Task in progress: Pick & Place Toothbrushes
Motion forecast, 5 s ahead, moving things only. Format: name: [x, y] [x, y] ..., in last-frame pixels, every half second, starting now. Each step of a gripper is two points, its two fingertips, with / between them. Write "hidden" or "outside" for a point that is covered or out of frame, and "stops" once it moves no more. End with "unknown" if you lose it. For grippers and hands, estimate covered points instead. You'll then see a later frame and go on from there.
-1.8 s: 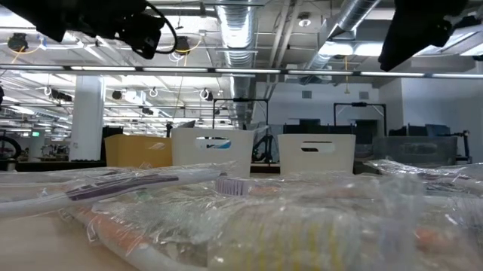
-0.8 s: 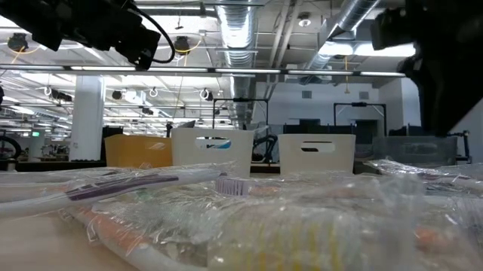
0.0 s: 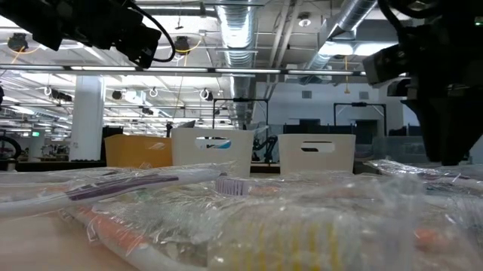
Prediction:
wrapped orange toothbrush: [404, 188] [404, 188] [402, 186] [397, 182] [404, 168] [417, 115] [341, 78] [266, 40] [218, 19] [209, 21] [200, 24]
wrapped purple toothbrush: [445, 179] [445, 179] [445, 179] [450, 181] [455, 175] [466, 188] stops
robot's left gripper: [158, 34]/[141, 20] [158, 34]/[141, 20] [158, 34]/[141, 20] [159, 33]/[141, 19] [159, 33]/[142, 19] [159, 33]/[142, 19] [159, 33]/[142, 19] [161, 26]/[144, 13] [172, 17]/[159, 4] [199, 6]/outside [199, 0]/outside
robot's right gripper: [447, 164]/[435, 160] [456, 169]/[441, 165] [460, 181]/[442, 176] [468, 205]/[454, 200] [466, 166]/[465, 166] [476, 111]/[475, 111] [429, 111]/[429, 111] [299, 94]/[299, 93] [204, 27]/[204, 27] [196, 29]/[196, 29] [199, 38]/[200, 39]

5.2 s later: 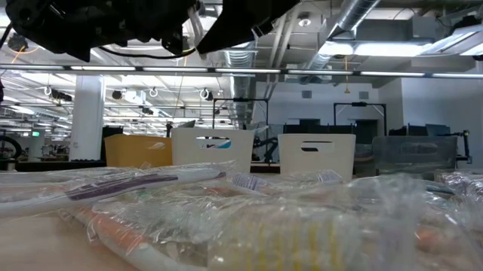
wrapped orange toothbrush: [197, 25] [196, 32] [183, 47] [169, 67] [155, 88] [153, 114] [151, 119] [148, 127] [145, 135] [143, 145] hidden
robot's left gripper: [197, 2]/[196, 1] [197, 10]/[196, 9] [187, 66]/[187, 66] [157, 86]/[157, 87] [150, 96]/[149, 97] [147, 123]/[146, 124] [145, 129]/[144, 129] [135, 142]/[133, 144] [137, 141]/[134, 143] [140, 140]/[133, 144] [143, 127]/[136, 132]
robot's right gripper: [202, 49]/[204, 49] [240, 89]/[242, 87] [278, 121]/[278, 117] [271, 126]/[272, 122] [271, 127]/[271, 123] [270, 127]/[271, 124] [271, 128]/[271, 125] [269, 128]/[269, 124] [269, 128]/[269, 124] [269, 128]/[269, 124] [310, 100]/[306, 98]

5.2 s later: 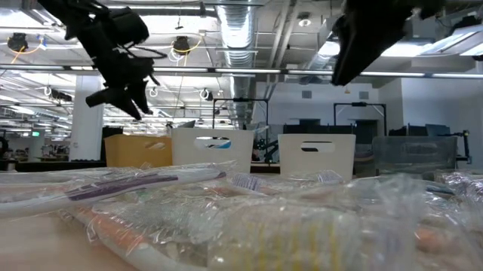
robot's left gripper: [147, 114]/[140, 119] [150, 106]/[144, 112] stops
robot's right gripper: [339, 83]/[334, 83] [388, 107]/[384, 105] [471, 133]/[464, 132] outside outside outside outside outside outside outside outside

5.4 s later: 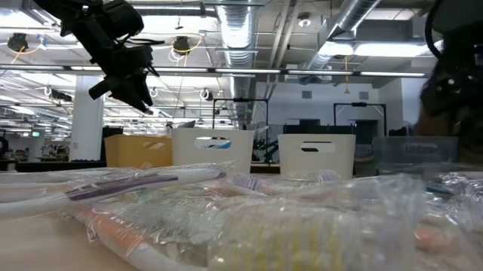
wrapped purple toothbrush: [465, 176] [427, 134] [351, 99] [313, 103] [317, 123] hidden hidden hidden hidden hidden hidden
robot's left gripper: [151, 106]/[145, 111] [151, 105]/[146, 111] [152, 105]/[146, 110] [152, 105]/[147, 110] [152, 105]/[147, 110] [153, 104]/[148, 109] [154, 104]/[149, 108] [154, 103]/[149, 108] [154, 103]/[149, 108] [154, 103]/[150, 108] [166, 92]/[159, 97]
robot's right gripper: outside [460, 143]/[454, 145] [328, 92]/[328, 93] [295, 96]/[296, 98] [298, 119]/[300, 120] [301, 131]/[303, 132] [305, 159]/[308, 160] [301, 149]/[307, 151] [300, 147]/[309, 152] [306, 94]/[312, 103] [335, 31]/[328, 50]

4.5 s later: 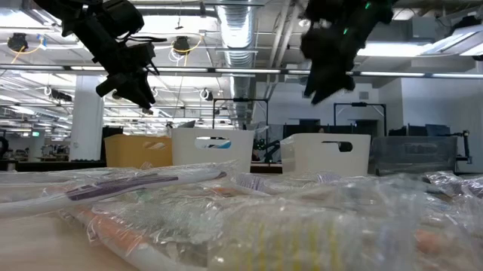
robot's left gripper: [154, 103]/[150, 108] [166, 92]/[159, 97] [146, 62]/[131, 59] [141, 60]/[127, 51] [144, 75]/[130, 68] [158, 53]/[142, 49] [168, 50]/[155, 47] [179, 48]/[170, 44] [184, 40]/[175, 38] [186, 32]/[176, 32] [187, 28]/[178, 28]
robot's right gripper: [306, 94]/[312, 103] [335, 31]/[328, 50] [388, 72]/[364, 86] [404, 82]/[387, 99] outside outside outside outside outside outside outside

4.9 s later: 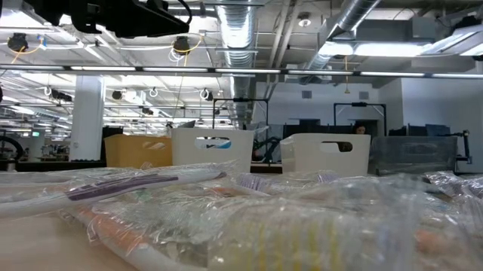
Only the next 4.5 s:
robot's left gripper: [187, 28]/[178, 28] [190, 26]/[181, 26] [197, 27]/[192, 28] [196, 12]/[188, 11] [197, 8]/[190, 7] [197, 7]/[190, 6] [197, 7]/[190, 7] [197, 10]/[189, 10] [195, 16]/[187, 16] [195, 16]/[187, 16]

